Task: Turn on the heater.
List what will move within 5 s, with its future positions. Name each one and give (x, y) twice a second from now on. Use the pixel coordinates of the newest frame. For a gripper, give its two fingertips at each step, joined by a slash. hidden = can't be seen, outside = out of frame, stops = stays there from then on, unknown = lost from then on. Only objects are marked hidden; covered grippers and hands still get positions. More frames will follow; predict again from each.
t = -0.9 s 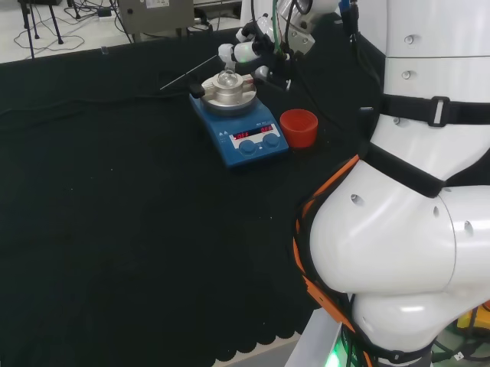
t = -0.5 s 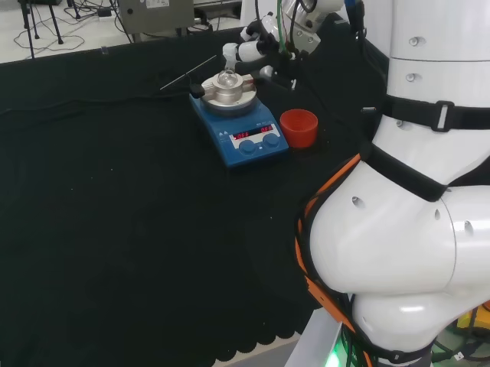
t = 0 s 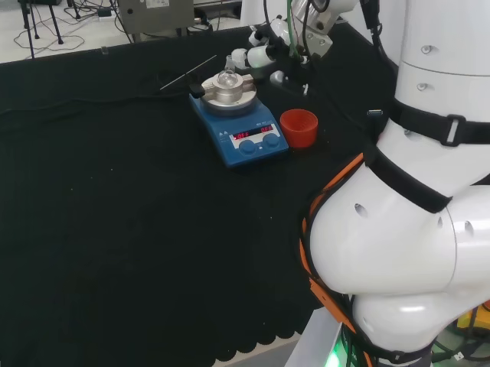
robot gripper: (237, 57)/(254, 39) (247, 74)/(257, 52) (258, 91)/(259, 66) (266, 106)/(262, 79) (273, 117)/(266, 93) (270, 130)/(259, 110) (268, 138)/(254, 121) (266, 143)/(251, 129) (264, 148)/(249, 135) (261, 152)/(247, 140) (261, 154)/(247, 141)

